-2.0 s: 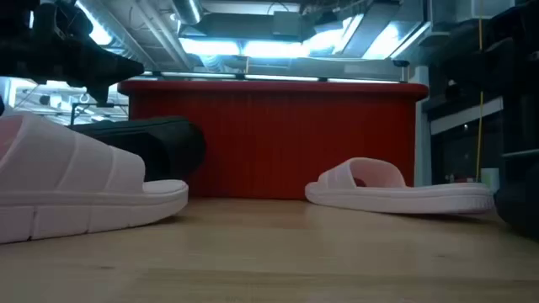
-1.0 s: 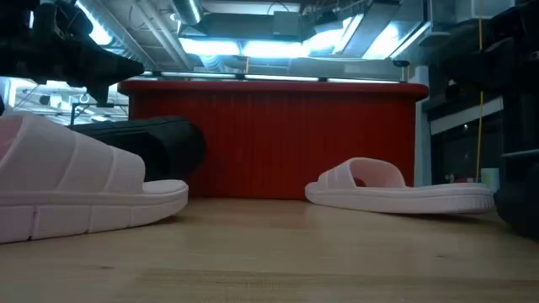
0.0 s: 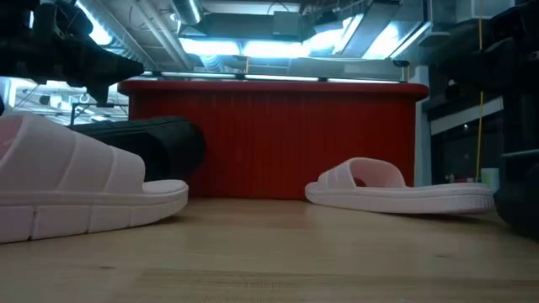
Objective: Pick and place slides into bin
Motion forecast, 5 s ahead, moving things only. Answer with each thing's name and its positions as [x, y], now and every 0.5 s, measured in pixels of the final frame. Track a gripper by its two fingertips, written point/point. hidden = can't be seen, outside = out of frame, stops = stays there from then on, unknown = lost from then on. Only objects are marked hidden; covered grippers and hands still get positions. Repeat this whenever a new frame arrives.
robot's left gripper: [143, 69]/[143, 69] [143, 69]/[143, 69] [144, 70]/[144, 69] [143, 66]/[143, 65] [129, 1]/[129, 1] outside outside outside outside outside outside
robot's right gripper: [438, 61]/[437, 61] [438, 58]/[437, 58] [437, 58]/[437, 58] [433, 55]/[433, 56] [430, 22]/[430, 22] [429, 10]/[429, 10] outside outside outside outside outside

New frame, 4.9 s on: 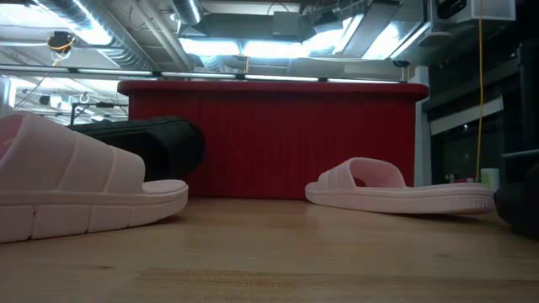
pink slide sandal: [77, 183] [77, 183] [77, 183] [77, 183] [75, 183] [74, 182] [75, 181] [114, 96] [222, 18] [281, 3] [275, 5]
robot's left gripper: outside outside outside [27, 80]/outside [46, 129]/[0, 140] [36, 134]/[8, 140] [24, 136]/[22, 136] [113, 44]/[113, 44] outside outside outside

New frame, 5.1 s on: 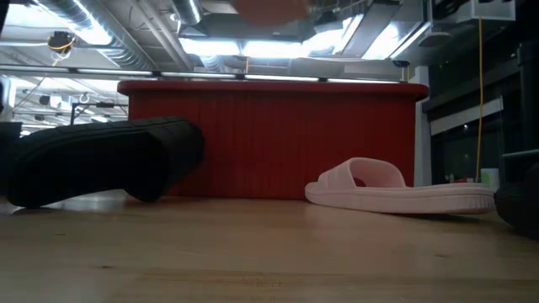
pink slide sandal: [270, 6] [231, 29] [216, 47] [217, 60] [217, 71] hidden hidden hidden hidden hidden hidden
robot's left gripper: outside [226, 18]/[226, 18] [223, 35]/[223, 35] [222, 45]/[222, 45] [215, 61]/[215, 61] [216, 102]/[216, 102] [216, 115]/[216, 115] [210, 122]/[210, 122] [209, 137]/[209, 137] [202, 149]/[202, 150] [197, 153]/[197, 153]
robot's right gripper: outside outside [394, 4]/[393, 4] [394, 5]/[393, 5] [394, 5]/[394, 5] [394, 6]/[394, 6] [394, 8]/[393, 9] [394, 12]/[394, 12] [394, 10]/[394, 11] stops

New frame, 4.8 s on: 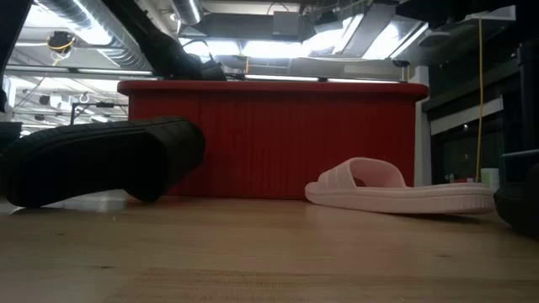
robot's left gripper: [198, 153]/[198, 153] [198, 155]/[198, 155] [199, 155]/[199, 156] [202, 157]/[202, 158] [197, 156]/[196, 160] [198, 136]/[198, 141] [217, 70]/[218, 72] [220, 4]/[220, 4] outside outside outside
robot's right gripper: [393, 7]/[393, 7] [393, 7]/[393, 7] [393, 7]/[393, 7] [393, 7]/[393, 7] [393, 7]/[393, 7] [393, 7]/[393, 7] [393, 7]/[393, 7] outside [411, 14]/[411, 14] [421, 16]/[421, 16] [426, 69]/[426, 70]

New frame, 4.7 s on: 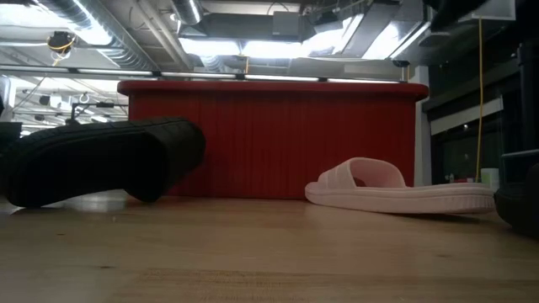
pink slide sandal: [394, 190] [394, 190] [394, 190] [394, 190] [394, 190] [394, 190] [395, 189] [386, 143] [360, 70] [340, 20] [334, 26]
robot's right gripper: [432, 26]/[432, 26] [431, 100]/[430, 100] [424, 130]/[423, 131] [412, 141]/[410, 139] [397, 165]/[397, 158] [379, 170]/[380, 162] [380, 168]/[380, 166] [357, 139]/[357, 138] [332, 74]/[332, 74] [321, 12]/[321, 12] [326, 5]/[327, 5]

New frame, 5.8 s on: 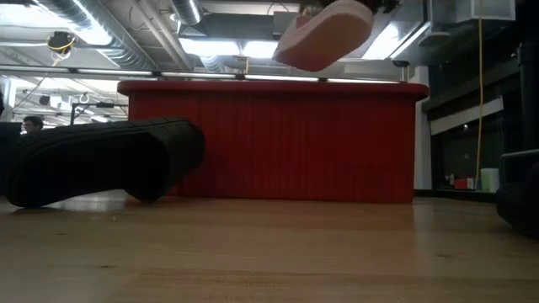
pink slide sandal: [323, 36] [314, 36] [305, 36] [297, 36] [291, 37] [285, 39] [279, 41] [274, 35] [268, 24] [260, 37] [254, 67]
robot's left gripper: outside outside [271, 5]/[277, 10] [275, 8]/[281, 12] [271, 17]/[276, 20] [272, 19]/[273, 20] [269, 21]/[269, 21] [263, 14]/[263, 14] outside [253, 27]/[253, 27] [252, 63]/[252, 63]
robot's right gripper: [325, 33]/[326, 33] [310, 39]/[311, 39] [306, 29]/[307, 29] [303, 26]/[303, 26] [301, 26]/[302, 26] [299, 26]/[299, 26] [293, 25]/[298, 25] outside outside [318, 6]/[318, 6] [328, 18]/[328, 18]

